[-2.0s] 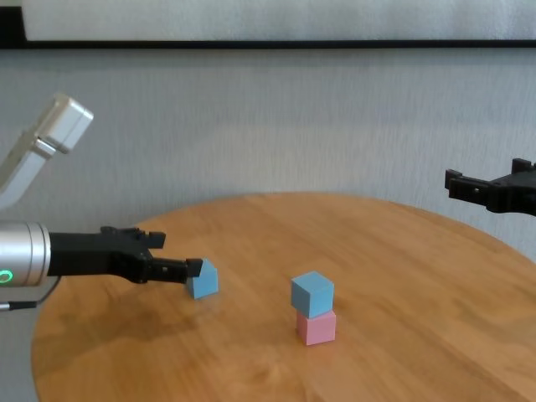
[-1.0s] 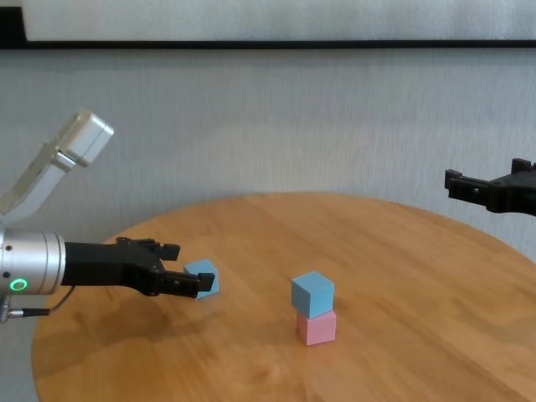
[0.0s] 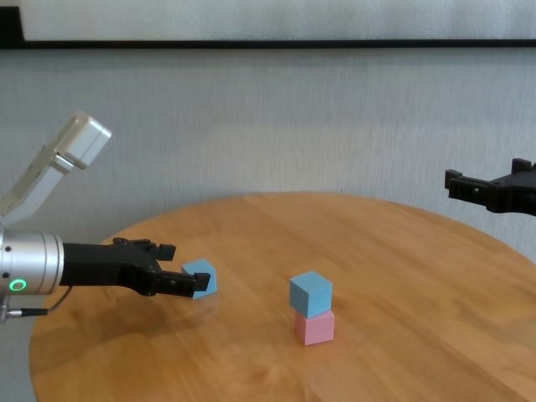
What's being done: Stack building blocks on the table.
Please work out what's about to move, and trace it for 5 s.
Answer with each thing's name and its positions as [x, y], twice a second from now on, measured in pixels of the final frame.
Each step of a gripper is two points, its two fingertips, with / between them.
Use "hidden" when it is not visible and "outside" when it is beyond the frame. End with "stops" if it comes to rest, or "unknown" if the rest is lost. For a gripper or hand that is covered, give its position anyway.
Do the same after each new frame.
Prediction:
left gripper: [205, 281]/[171, 253] [205, 281]/[171, 253] [204, 277]/[169, 249] [204, 275]/[168, 247] [214, 269]/[176, 242] [216, 271]/[177, 244] [219, 276]/[180, 251] [223, 283]/[184, 257] [224, 287]/[186, 261] stops

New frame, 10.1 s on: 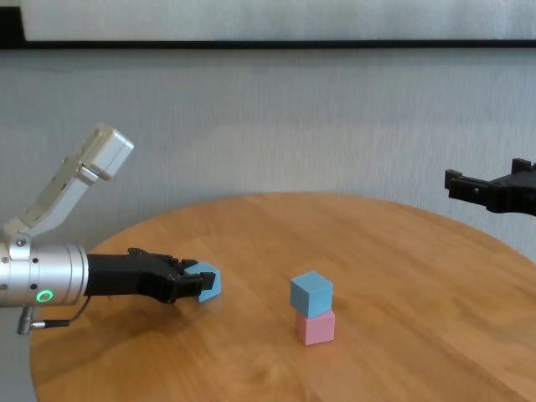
light blue cube: [203, 281] [192, 277] [193, 277] [198, 279] stops
left gripper: [210, 281]/[193, 267] [199, 276]/[183, 262] [200, 277]/[183, 263] [205, 279]/[189, 266] stops

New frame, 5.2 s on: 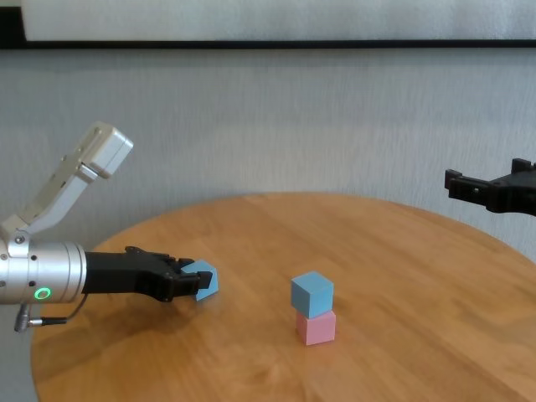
light blue cube: [200, 280] [200, 280] [199, 275] [201, 253] [202, 231] [240, 221] [251, 236] [264, 242] [277, 248] [287, 250] [296, 253]
left gripper: [208, 280]/[191, 266] [208, 280]/[191, 266] [206, 274]/[189, 260] [208, 253]/[191, 238] [209, 232]/[193, 215] [249, 223]/[230, 203] [260, 238]/[242, 219] [273, 244]/[256, 224] [286, 249]/[269, 229] [297, 252]/[280, 231] [305, 255]/[288, 234]

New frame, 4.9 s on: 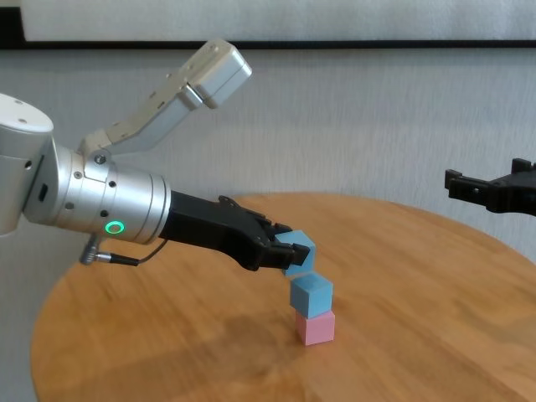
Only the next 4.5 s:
light blue cube: [295, 253] [300, 253] [311, 254] [317, 259] [318, 264] [317, 267] stops
left gripper: [304, 255]/[287, 234] [309, 255]/[291, 233] [320, 256]/[302, 234] [327, 262]/[309, 239] [329, 266]/[310, 241] [330, 268]/[309, 241] [332, 270]/[307, 241] [321, 253]/[286, 215] [275, 236]/[237, 197] [233, 239]/[194, 203]

